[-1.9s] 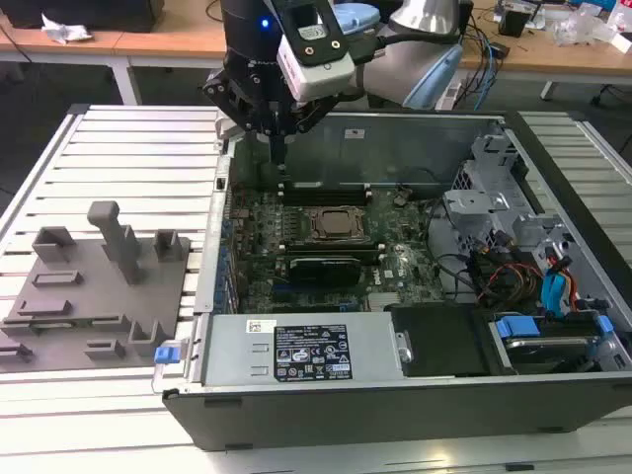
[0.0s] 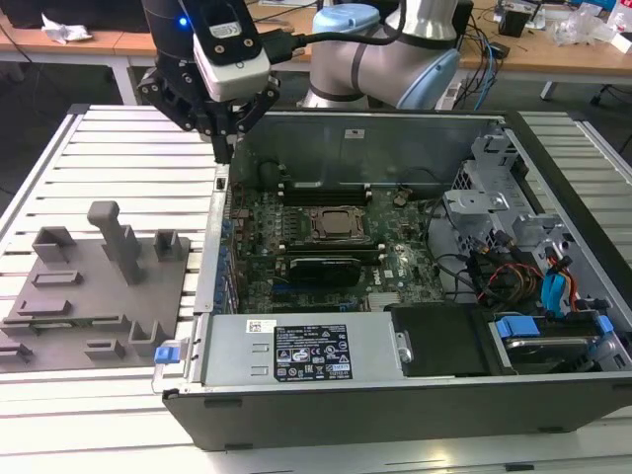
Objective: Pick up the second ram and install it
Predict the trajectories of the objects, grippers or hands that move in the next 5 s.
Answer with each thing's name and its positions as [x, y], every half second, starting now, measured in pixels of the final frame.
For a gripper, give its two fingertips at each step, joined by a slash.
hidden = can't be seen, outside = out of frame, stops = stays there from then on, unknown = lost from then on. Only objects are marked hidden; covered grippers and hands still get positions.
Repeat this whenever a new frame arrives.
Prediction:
gripper: [206, 185]/[205, 185] [197, 186]/[196, 186] [183, 187]/[183, 187] [173, 188]/[172, 188] [161, 189]/[160, 189] [147, 190]/[147, 190] [134, 191]/[133, 191] [124, 192]/[123, 192] [114, 193]/[114, 193] [106, 193]/[106, 193] [95, 195]/[94, 195]

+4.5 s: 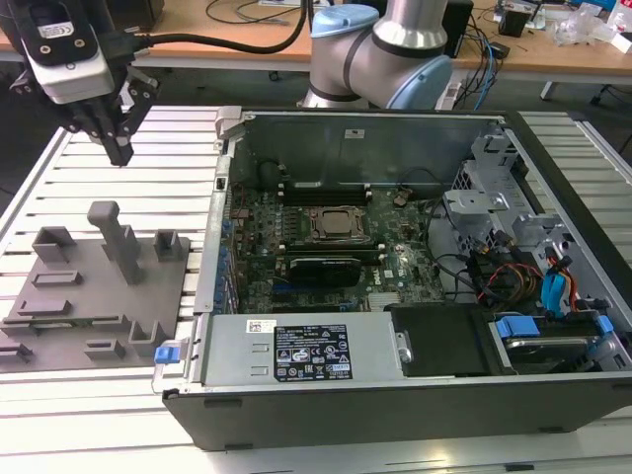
gripper: [106, 193]/[106, 193] [95, 195]/[94, 195] [83, 196]/[82, 196] [73, 197]/[72, 197] [63, 197]/[63, 197] [52, 199]/[51, 199] [42, 199]/[42, 199] [30, 201]/[29, 201] [22, 201]/[21, 201] [11, 202]/[10, 202] [3, 203]/[2, 203]

